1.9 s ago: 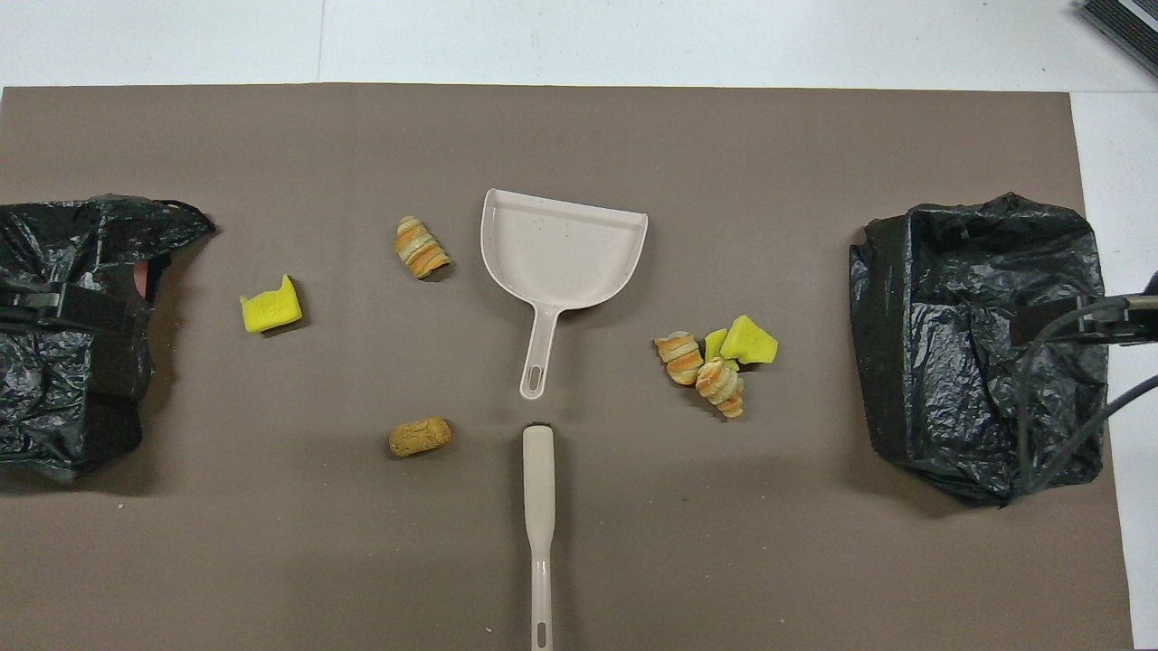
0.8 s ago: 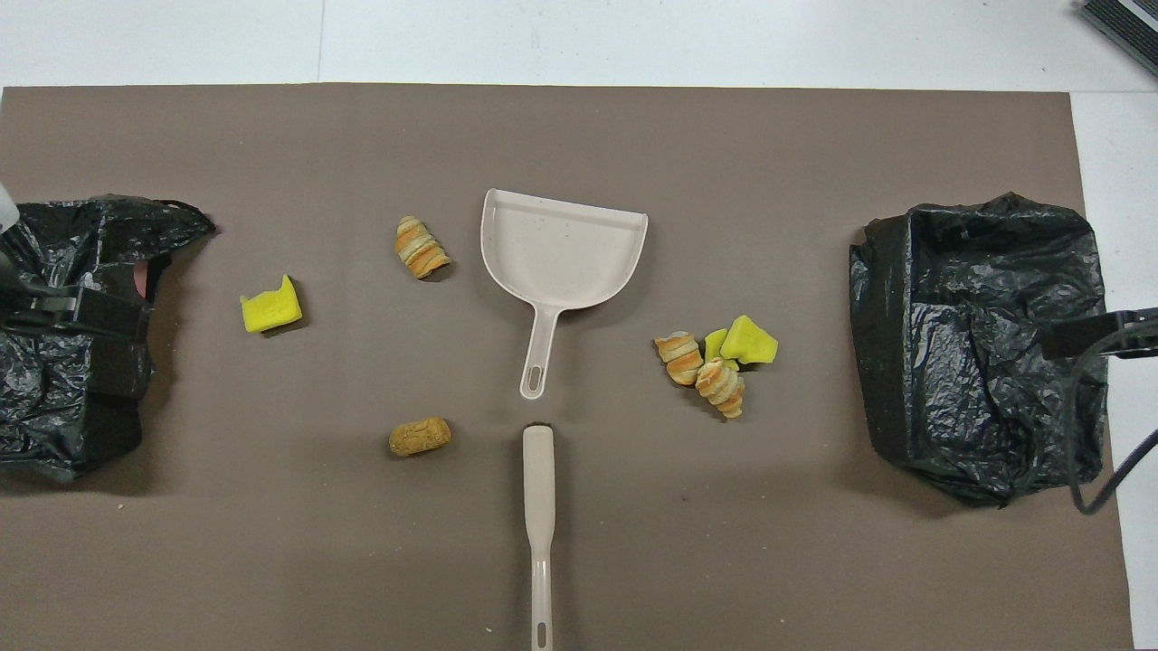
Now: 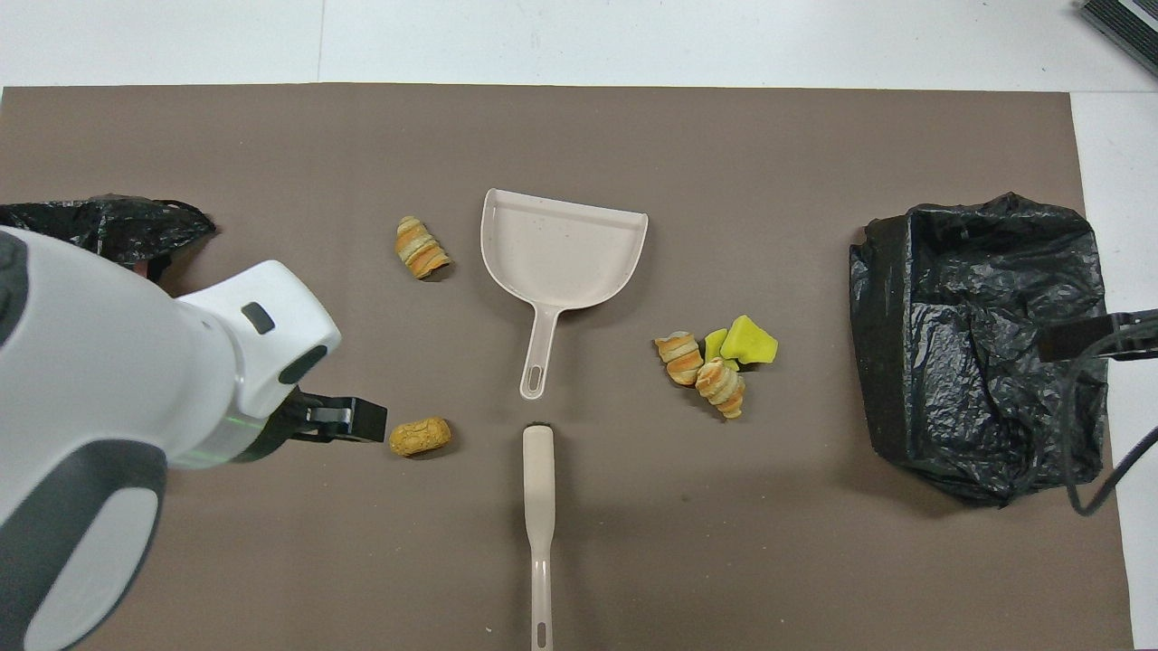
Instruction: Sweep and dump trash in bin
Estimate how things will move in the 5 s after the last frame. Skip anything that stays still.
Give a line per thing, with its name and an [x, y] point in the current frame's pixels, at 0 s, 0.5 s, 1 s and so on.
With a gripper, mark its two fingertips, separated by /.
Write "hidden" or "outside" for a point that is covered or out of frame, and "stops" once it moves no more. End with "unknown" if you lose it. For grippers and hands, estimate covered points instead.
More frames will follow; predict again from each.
beige hand brush: [539, 532] [539, 532] [539, 532] [539, 532] [539, 532] [537, 532] [516, 530] [474, 504] [389, 437] [285, 381] [194, 358]
robot's left gripper: [362, 427]/[264, 422] [468, 522]/[374, 510] [515, 563]/[432, 547] [558, 569]/[484, 554] [571, 567]/[502, 555] [565, 575]/[507, 567] [538, 580]/[519, 577] [491, 553]/[471, 553] [406, 467]/[385, 471] [302, 417]/[281, 421] [201, 400]/[181, 404]
robot's right gripper: [1148, 342]/[1048, 347] [1146, 345]/[1046, 351] [1145, 346]/[1045, 352] [1144, 349]/[1044, 354] [1144, 353]/[1044, 358] [1143, 356]/[1044, 361] [1144, 357]/[1044, 362] [1130, 356]/[1031, 363] [925, 354]/[830, 351] [700, 352]/[622, 335] [591, 354]/[523, 339]

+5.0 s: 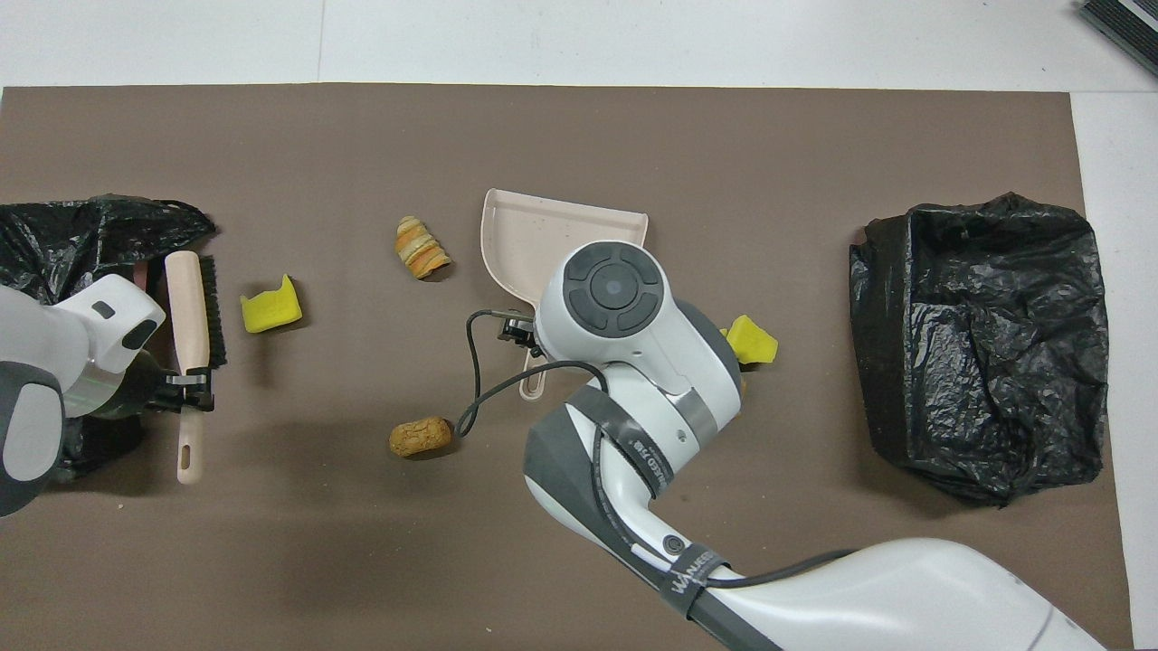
beige dustpan: [559, 268] [559, 268] [559, 268] [561, 268] [567, 272] [567, 323] [563, 383] [561, 403] stops
beige hand brush: [190, 358] [233, 363] [304, 375] [354, 387] [331, 358] [298, 303] [307, 268] [351, 264] [361, 305] [405, 357] [467, 404]
yellow sponge piece: [271, 307] [295, 312] [361, 330] [419, 351] [431, 358] [431, 358] [431, 358] [431, 358] [431, 358] [439, 394] [508, 451]
striped mini croissant: [422, 248] [422, 248] [422, 248] [422, 248] [422, 248] [422, 248] [422, 248] [425, 253] [441, 303] [471, 362] [557, 439]
robot's left gripper: [205, 401]/[185, 404] [224, 405]/[205, 406] [308, 413]/[290, 410] [363, 439]/[346, 433] [321, 404]/[302, 399] [277, 348]/[259, 342] [294, 304]/[277, 297] [325, 305]/[311, 293] [328, 336]/[318, 321] [366, 389]/[357, 373] [438, 444]/[427, 429]
robot's right gripper: [595, 355]/[527, 339] [576, 356]/[509, 345] [576, 358]/[512, 348] [557, 355]/[535, 352] [592, 357]/[568, 360] [651, 392]/[635, 411] [669, 407]/[663, 429] [665, 421]/[659, 444] stops

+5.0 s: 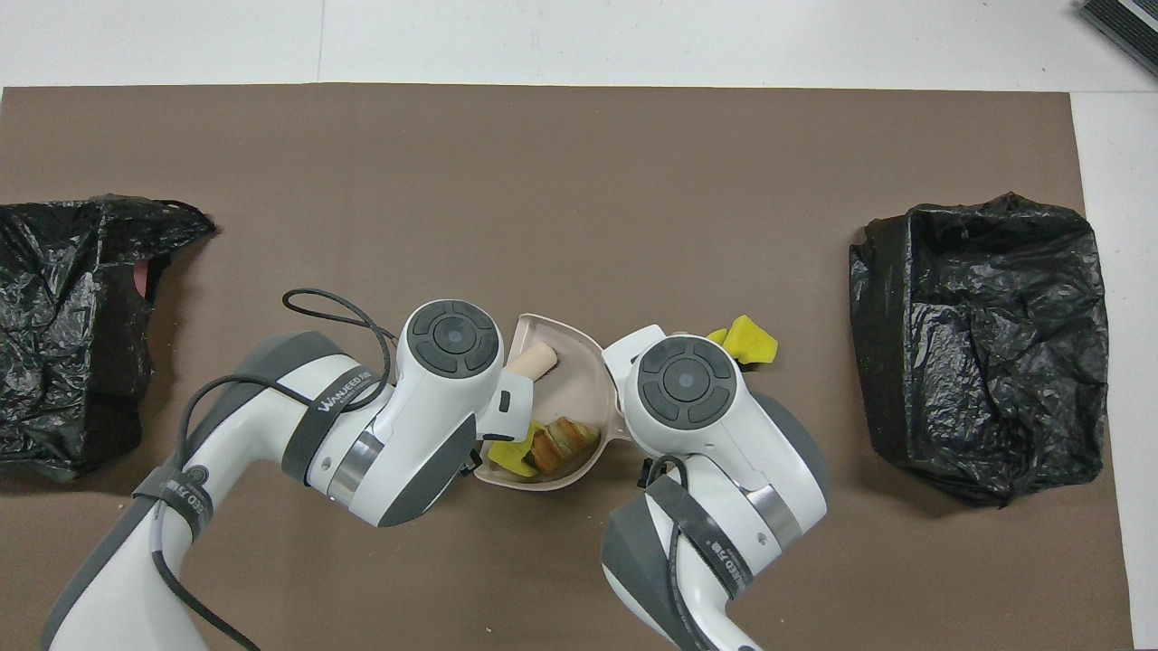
beige dustpan: [561, 405] [564, 421] [558, 432] [557, 435] [557, 436] [557, 436] [591, 407] [688, 345] [919, 319] [1064, 356] [1081, 363]
beige hand brush: [470, 407] [408, 421] [340, 451] [364, 475] [449, 486] [476, 462] [419, 429] [414, 446] [480, 504] [495, 510] [498, 511]
yellow sponge piece: [512, 454] [515, 460] [516, 475] [516, 479] [545, 482] [561, 483] [583, 454] [671, 399] [887, 379] [1031, 416] [1014, 428]
striped mini croissant: [563, 443] [563, 454] [563, 465] [563, 468] [573, 454] [581, 444] [612, 419] [710, 366] [925, 348] [1071, 380] [1045, 386]
golden brown nugget: hidden [429, 447] [429, 447] [429, 447] [490, 456] [524, 459] [542, 422] [629, 357] [844, 335] [979, 376] [962, 383]
robot's left gripper: [439, 445]/[428, 430] [400, 464]/[383, 452] [342, 488]/[320, 487] [362, 519]/[343, 520] [485, 529]/[466, 529] [510, 508]/[491, 508] [419, 456]/[400, 459] [430, 483]/[411, 487] [499, 542]/[479, 546] [514, 542]/[485, 548] [494, 445]/[428, 466]
robot's right gripper: [666, 426]/[659, 448] [667, 428]/[663, 451] [662, 425]/[661, 448] [661, 430]/[660, 453] [661, 431]/[660, 454] [662, 430]/[661, 453] [678, 418]/[676, 441] [810, 369]/[803, 395] [1045, 357]/[1037, 382] outside outside

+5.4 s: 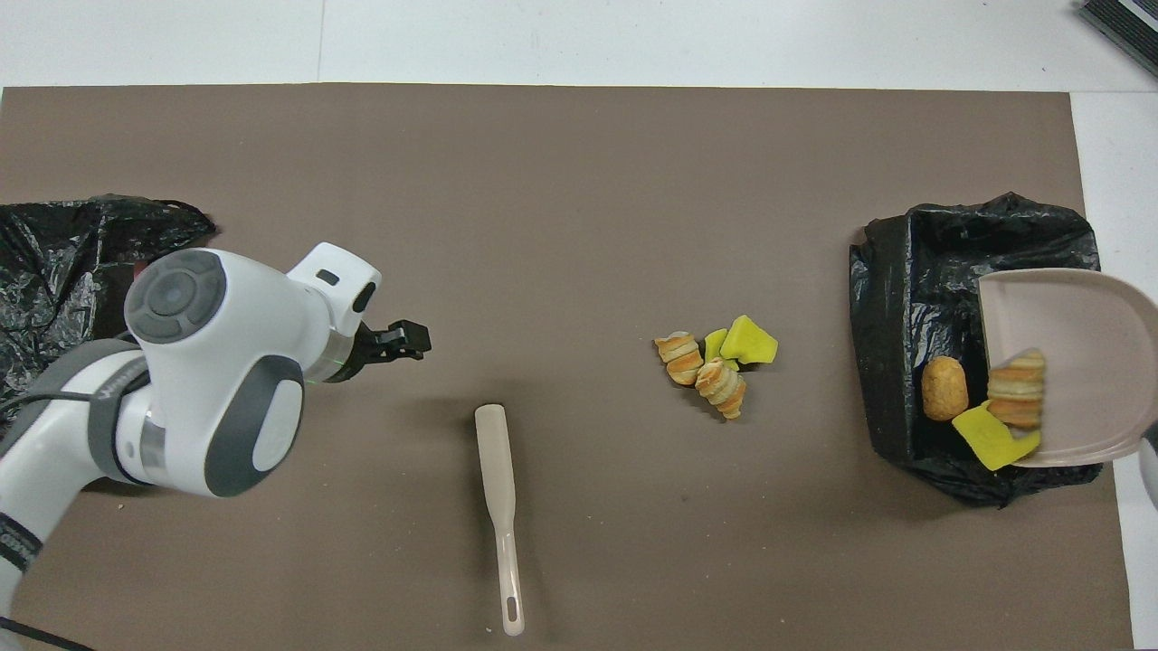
beige dustpan: [1089, 367] [1118, 371] [1054, 314] [835, 299] [634, 266] [523, 235] [499, 236] [496, 242] stops
striped mini croissant: [1017, 389] [988, 383] hidden hidden [988, 383] stops
robot's left gripper: [414, 348]/[347, 368] [291, 290]/[217, 307] [153, 286]/[72, 295] [173, 273]/[85, 275] [140, 306]/[42, 306] [144, 314]/[47, 313] [140, 316]/[40, 314] [139, 316]/[39, 314] [146, 316]/[47, 313] [244, 297]/[153, 288] [372, 281]/[291, 273]
robot's right gripper: outside outside outside [927, 403]/[897, 419] [639, 385]/[611, 389] [532, 327]/[508, 328] [514, 323]/[492, 323] [511, 326]/[488, 326] [552, 342]/[481, 346] [536, 463]/[459, 476] [543, 535]/[476, 554]

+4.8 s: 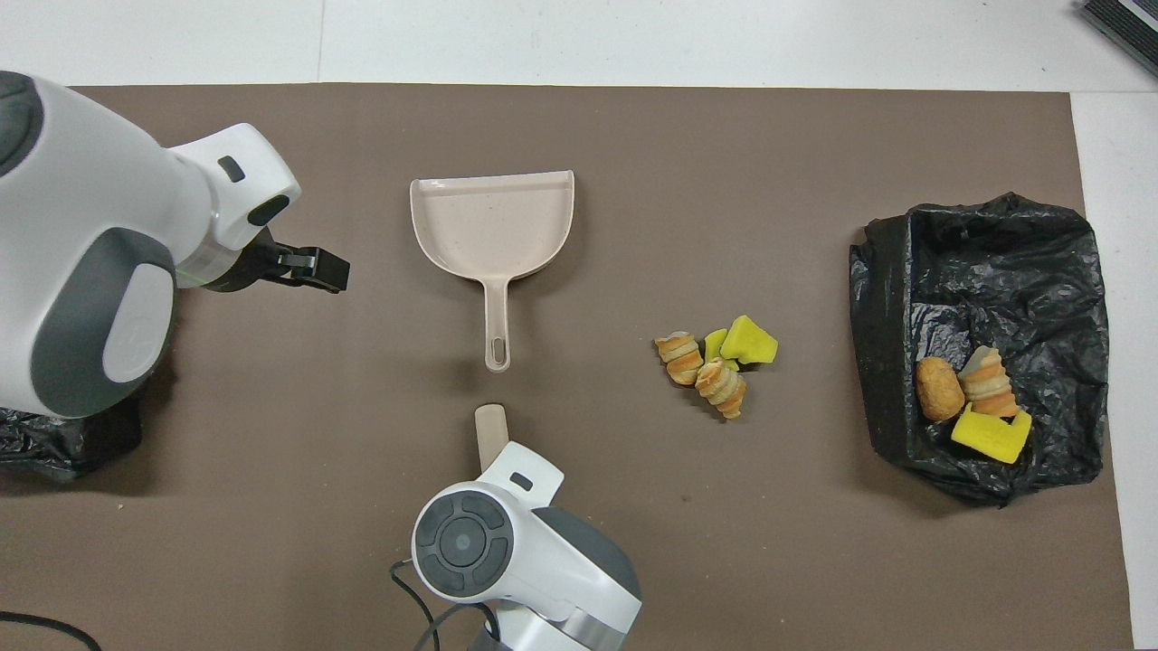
beige dustpan: [494, 244] [494, 244] [494, 244] [493, 241] [468, 223] [432, 226] [441, 271] [484, 328] [515, 366] [531, 389] [522, 370]
beige hand brush: [499, 512] [499, 512] [498, 513] [526, 507] [624, 466] [743, 413] [782, 397] [767, 406] [715, 415] [622, 445] [597, 455]
striped mini croissant: [678, 356] [678, 356] [678, 356] [678, 356] [678, 356] [678, 356] [678, 356] [677, 356] [635, 358] [544, 380] [510, 359]
striped mini croissant: [720, 387] [720, 387] [720, 387] [720, 387] [720, 387] [720, 387] [720, 387] [719, 387] [677, 394] [582, 420] [535, 413]
yellow sponge piece: [749, 340] [749, 340] [749, 340] [749, 340] [749, 340] [749, 340] [745, 340] [737, 340] [690, 347] [588, 340] [557, 337]
yellow sponge piece: [720, 349] [720, 349] [720, 349] [720, 349] [720, 349] [720, 349] [717, 349] [712, 349] [666, 354] [583, 387] [550, 380]
robot's left gripper: [330, 281]/[247, 271] [470, 293]/[397, 287] [525, 319]/[459, 316] [507, 325]/[485, 325] [468, 305]/[445, 302] [366, 310]/[346, 296] [314, 312]/[306, 289] [372, 358]/[370, 335] [413, 392]/[410, 369] [434, 413]/[432, 390] [428, 399]/[426, 376]
robot's right gripper: [539, 522]/[469, 540] [547, 552]/[480, 573] [531, 558]/[499, 567] [536, 556]/[517, 561] [633, 533]/[612, 535] [751, 467]/[729, 467] [828, 443]/[807, 445] [802, 451]/[783, 453] [728, 459]/[709, 459] [630, 495]/[612, 495] [600, 514]/[581, 515]

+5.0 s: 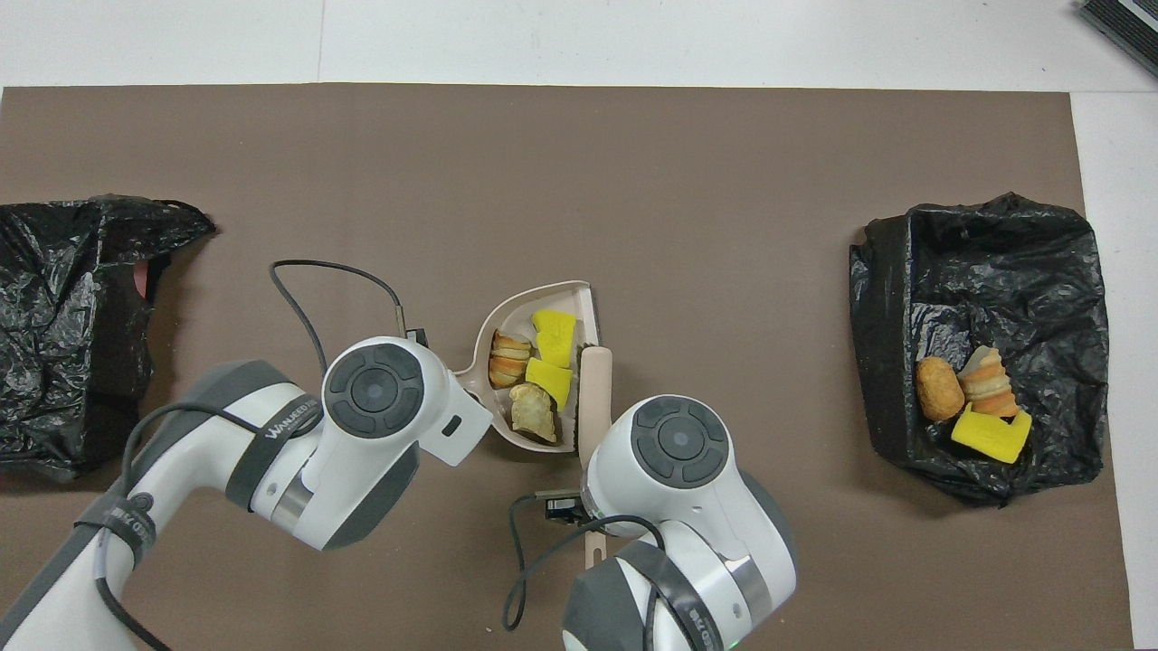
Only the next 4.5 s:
beige dustpan: [521, 369] [469, 320] [402, 273] [248, 254] [118, 279] [0, 334] [0, 333] hidden [0, 304] [43, 273]
beige hand brush: [595, 456] [582, 494] [569, 529] stops
striped mini croissant: [508, 358] [449, 313] [378, 270] [227, 252] [118, 268] hidden hidden [18, 309] hidden [18, 309]
striped mini croissant: [532, 412] [471, 365] [397, 321] [245, 307] [136, 325] hidden hidden [56, 349] stops
yellow sponge piece: [555, 336] [494, 285] [421, 237] [272, 214] [140, 239] [2, 293] hidden [42, 259] [42, 259] hidden
yellow sponge piece: [548, 380] [491, 330] [421, 285] [267, 269] [140, 296] [0, 356] hidden [67, 313] stops
robot's left gripper: [427, 397]/[424, 374] [386, 358]/[383, 336] [281, 306]/[279, 282] [108, 292]/[107, 267] outside outside outside outside outside outside
robot's right gripper: [604, 515]/[584, 516] [634, 565]/[612, 567] [585, 595]/[564, 598] [578, 590]/[558, 592] [585, 586]/[565, 588] [592, 572]/[553, 575] [655, 483]/[585, 483] [813, 339]/[737, 338] [1006, 282]/[914, 283] [1148, 324]/[1040, 325]

